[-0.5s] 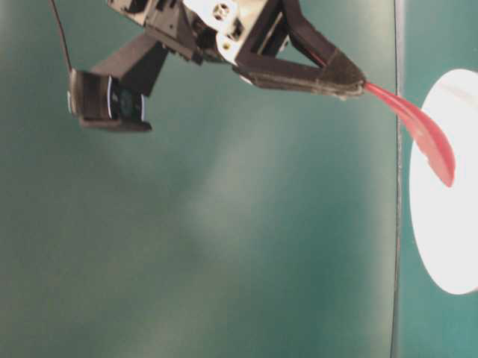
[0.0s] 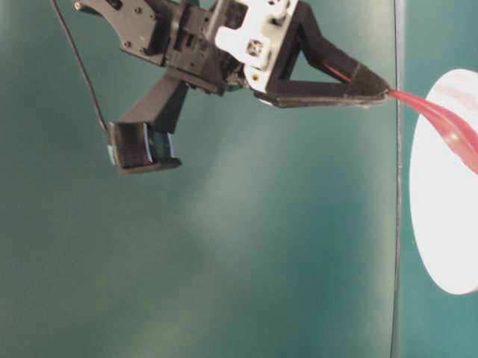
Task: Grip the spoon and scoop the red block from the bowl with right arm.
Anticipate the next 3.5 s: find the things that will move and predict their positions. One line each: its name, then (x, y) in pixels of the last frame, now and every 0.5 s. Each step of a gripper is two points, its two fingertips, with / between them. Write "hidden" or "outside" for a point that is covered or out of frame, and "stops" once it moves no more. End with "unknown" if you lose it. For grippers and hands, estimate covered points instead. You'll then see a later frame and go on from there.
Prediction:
red plastic spoon: (418, 107) (434, 125) (450, 143) (435, 174) (431, 193) (432, 191) (410, 191) (381, 191)
small red block: hidden hidden hidden (477, 251) (477, 259) (477, 258) (446, 260) (405, 264)
black robot gripper: (387, 96)/(389, 89) (405, 115)/(407, 109) (423, 134)/(424, 128) (410, 165)/(412, 159) (406, 184)/(409, 178) (407, 183)/(410, 177) (387, 179)/(390, 173) (359, 174)/(363, 168)

